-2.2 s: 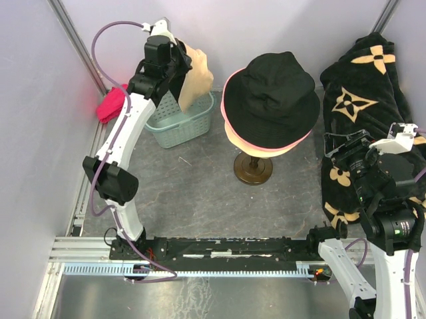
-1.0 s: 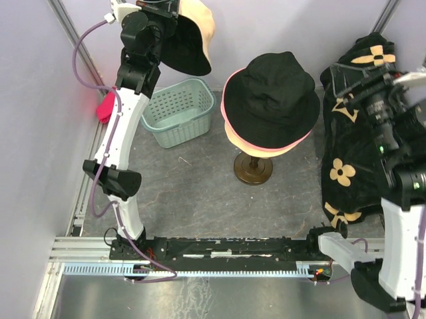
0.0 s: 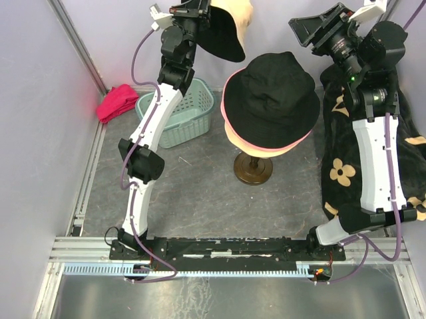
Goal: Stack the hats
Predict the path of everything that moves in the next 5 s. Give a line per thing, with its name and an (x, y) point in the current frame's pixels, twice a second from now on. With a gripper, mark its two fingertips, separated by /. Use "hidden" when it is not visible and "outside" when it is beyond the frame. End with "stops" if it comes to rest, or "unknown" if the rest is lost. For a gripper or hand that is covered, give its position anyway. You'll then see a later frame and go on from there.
peach bucket hat with black lining: (222, 23) (234, 24) (244, 25) (250, 24) (257, 23) (261, 21) (265, 18) (269, 16) (272, 14) (280, 15) (284, 22)
robot's right gripper: (292, 20)/(303, 24) (288, 12)/(300, 12) (256, 37)/(271, 31) (254, 36)/(271, 29) (250, 33)/(268, 26) (256, 30)/(272, 24) (263, 28)/(277, 24) (278, 19)/(285, 18) (289, 13)/(296, 12) (312, 8)/(319, 7) (350, 12)/(357, 13)

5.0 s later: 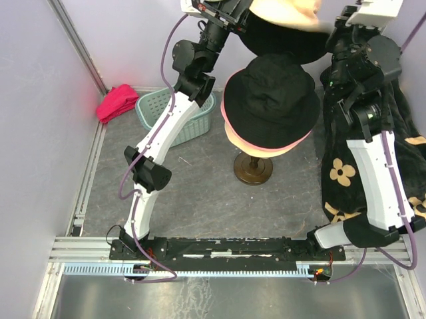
peach bucket hat with black lining: (285, 21) (280, 27) (288, 30) (296, 32) (302, 33) (304, 34) (306, 34) (303, 37) (295, 42) (286, 50) (278, 59)
robot's left gripper: outside outside outside outside outside (291, 0)/(291, 0) outside (292, 11)/(292, 11) (281, 34)/(281, 34) (269, 56)/(269, 56) (255, 71)/(255, 71)
robot's right gripper: (346, 11)/(353, 12) (354, 18)/(369, 20) (335, 37)/(357, 33) (309, 67)/(328, 56) (298, 70)/(316, 59) (310, 66)/(322, 62) (325, 61)/(325, 61) (333, 62)/(333, 62) (328, 67)/(328, 67) (322, 74)/(322, 74) (313, 78)/(313, 78)

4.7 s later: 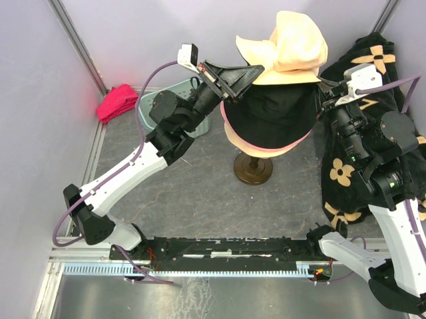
peach bucket hat with black lining: (283, 53) (276, 61) (272, 68) (266, 74) (266, 76) (266, 78) (266, 80) (268, 81) (270, 81) stops
robot's left gripper: (261, 64)/(261, 64) (251, 81)/(251, 81) (247, 95)/(247, 95) (232, 99)/(232, 99) (235, 102)/(235, 102) (236, 105)/(236, 105) (234, 108)/(234, 108) (237, 109)/(237, 109) (240, 110)/(240, 110) stops
robot's right gripper: (317, 76)/(317, 76) (311, 82)/(311, 82) (308, 90)/(308, 90) (333, 96)/(345, 93) (344, 94)/(363, 98) (333, 83)/(339, 96) (341, 67)/(335, 81) (331, 68)/(320, 81) (321, 73)/(311, 86) (319, 77)/(309, 89) (316, 80)/(313, 83)

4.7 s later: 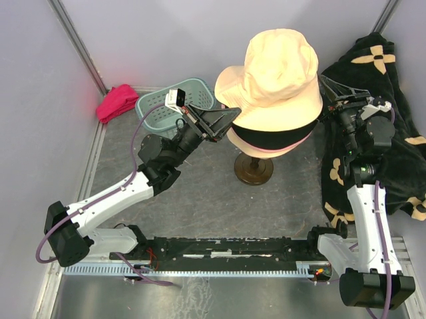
peach bucket hat with black lining: (271, 82) (271, 84) (271, 86) (271, 88) (271, 88) (271, 88) (273, 92) (274, 95) (272, 100) (269, 100) (268, 96)
robot's left gripper: (241, 109)/(241, 109) (241, 112)/(241, 112) (236, 120)/(232, 116) (219, 110)/(215, 105) (224, 95)/(221, 89) (233, 85)/(232, 83) (231, 82)/(231, 82) (234, 83)/(234, 83) (232, 92)/(232, 92) (231, 92)/(231, 92) (228, 88)/(228, 88)
robot's right gripper: (319, 77)/(310, 87) (315, 81)/(315, 81) (316, 80)/(316, 80) (316, 81)/(316, 81) (316, 81)/(316, 81) (317, 81)/(317, 81) (322, 85)/(322, 85) (322, 91)/(322, 91) (316, 94)/(316, 94) (313, 96)/(313, 96) (317, 94)/(315, 98)

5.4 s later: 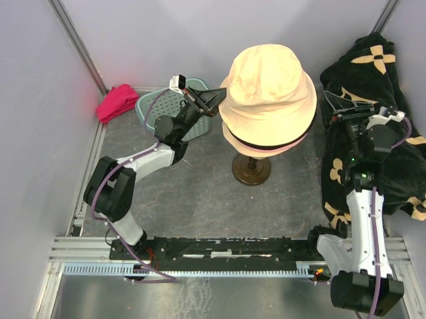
peach bucket hat with black lining: (268, 96) (266, 96) (268, 96) (268, 96) (269, 99) (270, 100) (267, 96) (266, 91) (268, 87) stops
wooden stand with stacked hats: (266, 113) (264, 112) (265, 112) (265, 112) (265, 113) (265, 113) (263, 111) (260, 108) stops
robot's left gripper: (230, 88)/(230, 88) (226, 91)/(226, 91) (230, 92)/(230, 92) (232, 92)/(232, 92) (233, 91)/(233, 91) (232, 90)/(232, 90) (227, 96)/(227, 96) (231, 105)/(231, 105) (229, 107)/(227, 106) (223, 103)/(221, 100) (222, 96)/(219, 93)
robot's right gripper: (326, 92)/(322, 99) (329, 97)/(325, 105) (320, 99)/(316, 108) (315, 99)/(313, 102) (314, 104)/(314, 104) (315, 109)/(315, 109) (311, 96)/(311, 96) (303, 80)/(303, 80) (303, 75)/(303, 78) (315, 74)/(313, 82) (315, 84)/(312, 93)

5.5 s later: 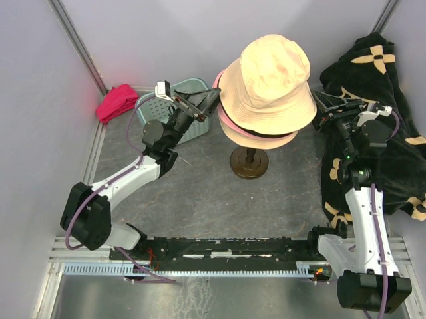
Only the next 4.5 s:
peach bucket hat with black lining: (268, 86) (268, 86) (268, 86) (264, 87) (263, 88) (262, 88) (261, 90) (260, 91) (272, 88) (278, 87)
robot's left gripper: (223, 92)/(220, 89) (225, 92)/(224, 91) (224, 91)/(224, 91) (215, 91)/(215, 91) (214, 92)/(214, 92) (214, 93)/(214, 93) (214, 95)/(214, 95) (214, 96)/(214, 96) (213, 111)/(213, 111) (211, 125)/(211, 125)
robot's right gripper: (313, 91)/(309, 101) (314, 91)/(308, 101) (309, 96)/(309, 96) (309, 96)/(309, 96) (306, 99)/(306, 99) (304, 100)/(304, 100) (302, 102)/(302, 102) (301, 102)/(301, 102) (303, 108)/(303, 108) (303, 103)/(303, 103)

